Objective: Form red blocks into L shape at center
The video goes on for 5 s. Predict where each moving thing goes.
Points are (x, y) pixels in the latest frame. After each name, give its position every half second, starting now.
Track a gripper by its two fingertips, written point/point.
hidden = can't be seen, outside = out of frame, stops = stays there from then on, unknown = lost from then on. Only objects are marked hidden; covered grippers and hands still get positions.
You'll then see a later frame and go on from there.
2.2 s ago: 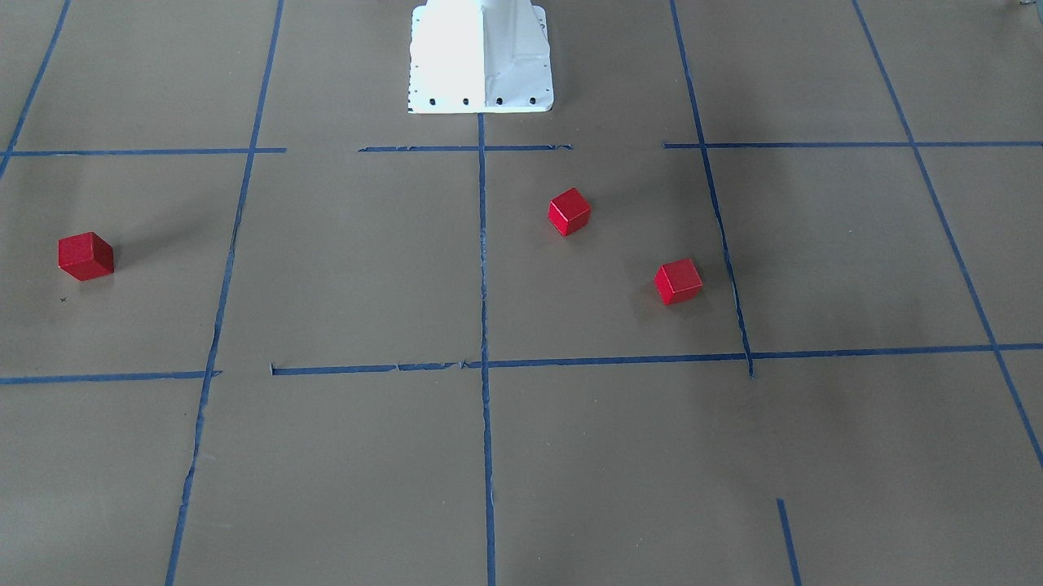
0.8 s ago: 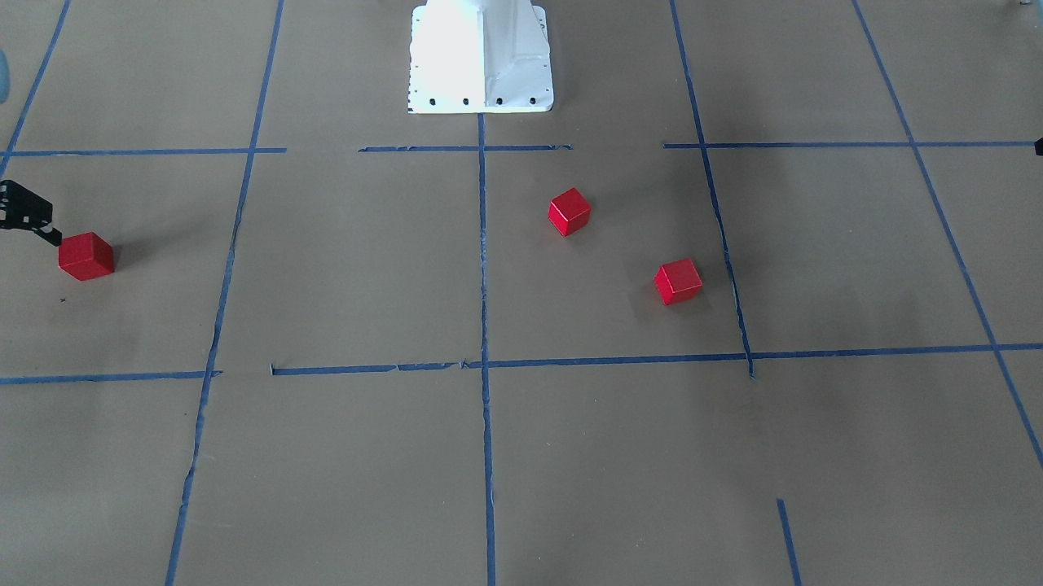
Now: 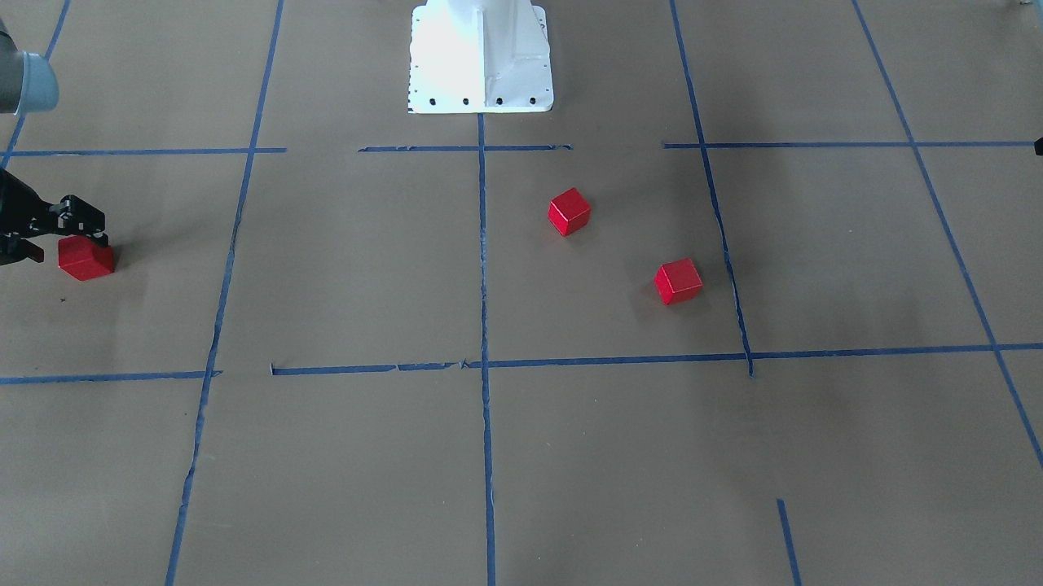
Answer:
red block: (86, 256) (86, 256) (175, 253) (264, 250) (341, 249) (412, 248) (483, 247) stops
robot's right gripper: (106, 244)/(48, 258) (117, 246)/(66, 258) (129, 249)/(94, 258) (250, 250)/(213, 256) (428, 244)/(393, 245) (501, 242)/(468, 242) (503, 243)/(472, 243) (500, 244)/(468, 245) (506, 243)/(460, 244) (501, 263)/(442, 264) (369, 336)/(298, 341)

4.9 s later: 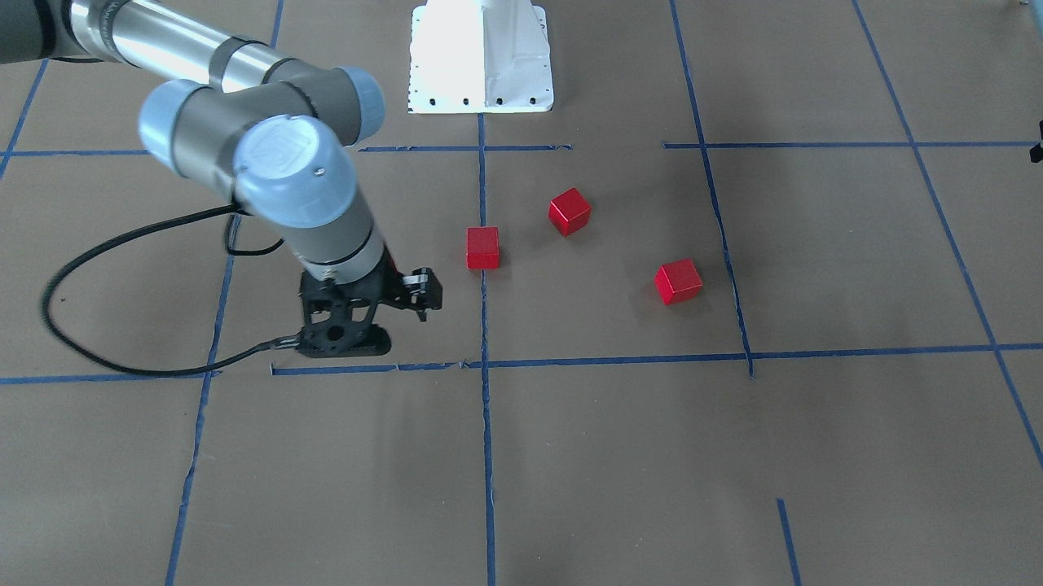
robot's left gripper: outside/(1035, 156) outside/(1041, 177) outside/(981, 184) (899, 180)/(836, 170) (720, 170)/(664, 172) (637, 162)/(591, 181) (603, 177)/(565, 204) (598, 188)/(560, 215) (594, 199)/(556, 226) (586, 208)/(560, 227) (590, 224)/(565, 236)
robot's right gripper: (423, 314)/(356, 316) (173, 371)/(93, 386) outside outside outside stops

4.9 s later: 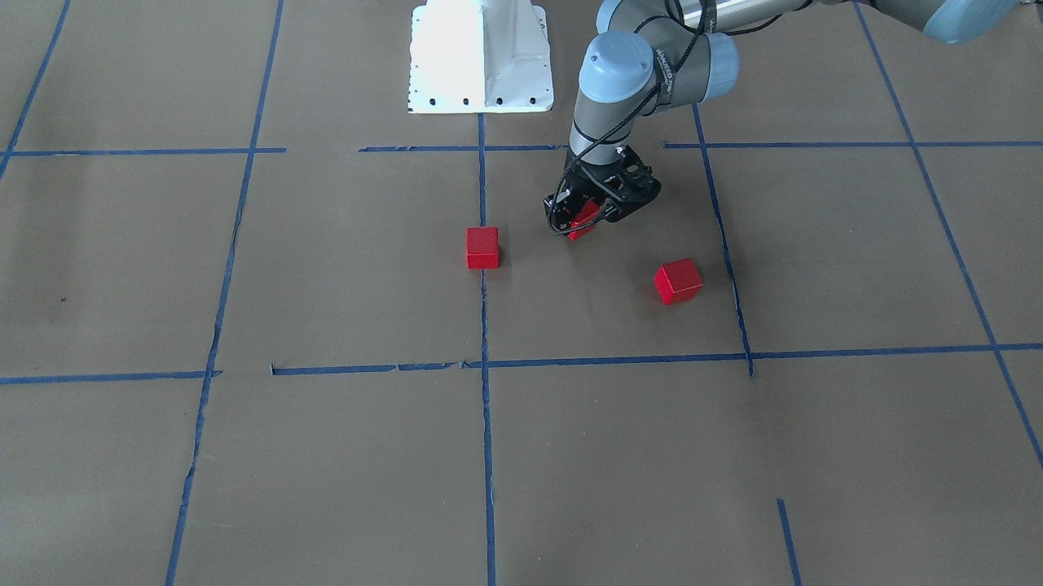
red block: (577, 216) (558, 244) (537, 265) (511, 273) (485, 281) (484, 278) stops
robot's left gripper: (588, 217)/(564, 231) (589, 245)/(559, 252) (539, 280)/(507, 284) (506, 298)/(473, 302) (500, 290)/(467, 293) (500, 287)/(468, 289) (498, 282)/(466, 283) stops

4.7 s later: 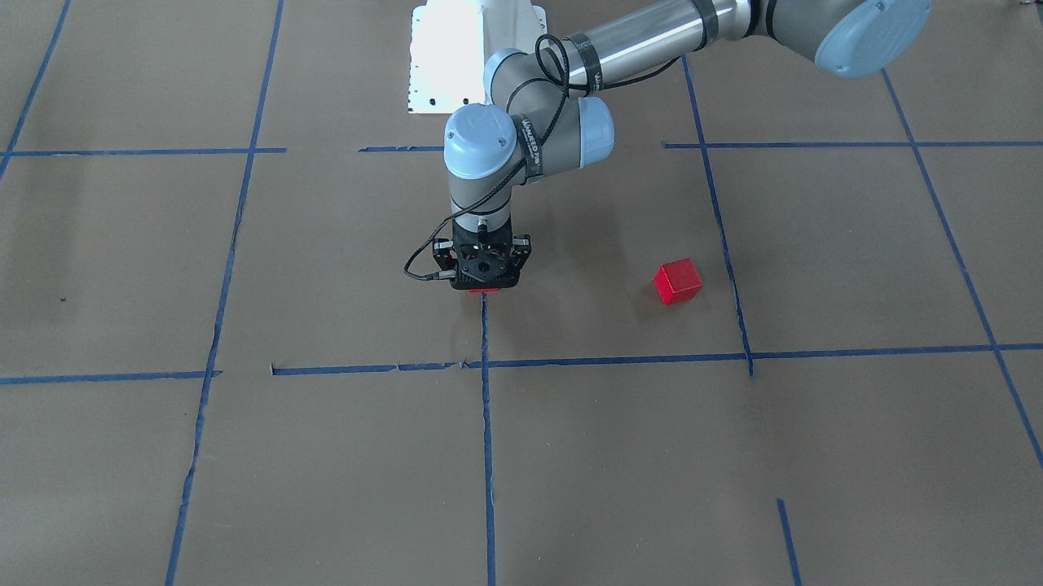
red block: (678, 282) (678, 282) (678, 282) (678, 282) (678, 282) (678, 282) (679, 282) (679, 283) (657, 279) (620, 273) (584, 267)
robot's left gripper: (499, 279)/(467, 281) (505, 278)/(463, 280) (516, 276)/(460, 280) (591, 274)/(532, 278) (698, 256)/(641, 262) (711, 264)/(657, 270) (713, 280)/(660, 287) (707, 281)/(655, 287) (681, 286)/(650, 292) (646, 281)/(622, 299) (592, 261)/(582, 289)

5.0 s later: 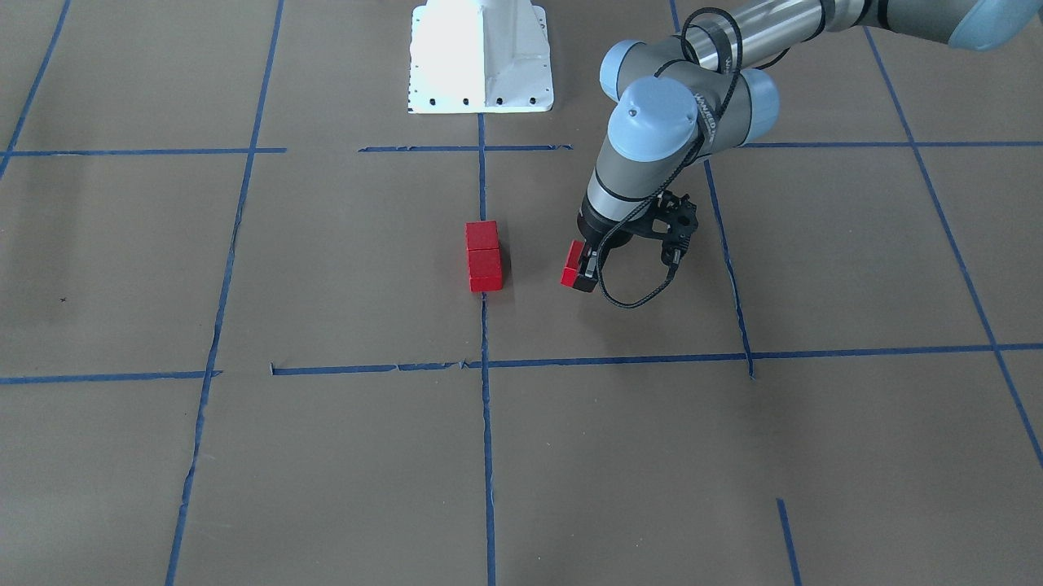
red block: (582, 267) (558, 265) (535, 263) (524, 263) stops
robot's left gripper: (589, 259)/(580, 287) (547, 236)/(547, 265) (530, 248)/(531, 277) (526, 252)/(528, 281) (521, 256)/(523, 285) (521, 257)/(523, 286) (521, 257)/(522, 286) (519, 257)/(520, 286) (519, 253)/(519, 289) (518, 238)/(516, 288) (544, 188)/(525, 235)

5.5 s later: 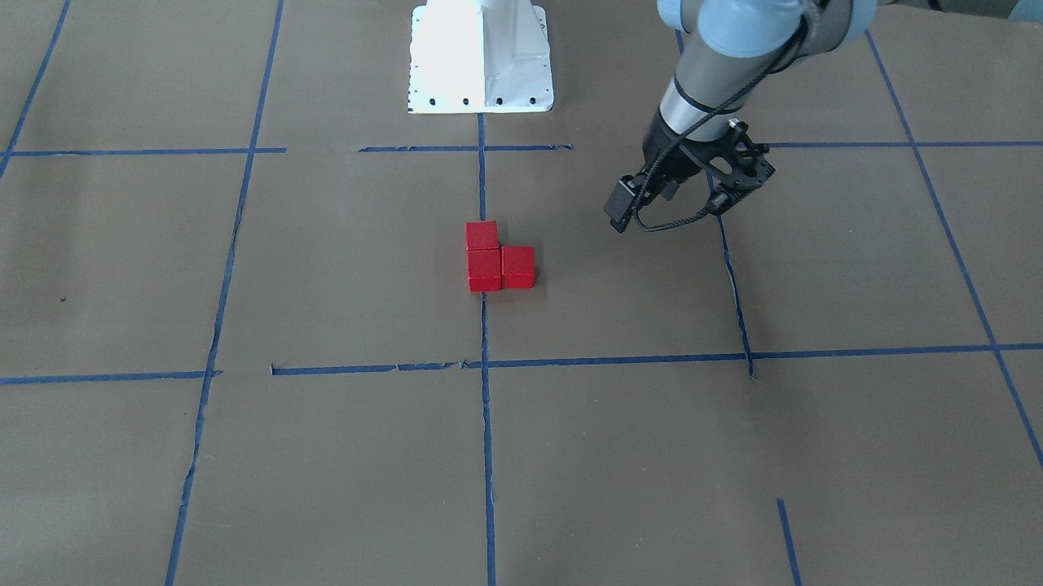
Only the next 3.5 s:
robot's left gripper: (662, 198)/(618, 228) (829, 227)/(772, 239) (1022, 223)/(958, 221) outside/(1039, 176) outside/(1041, 172) outside stops

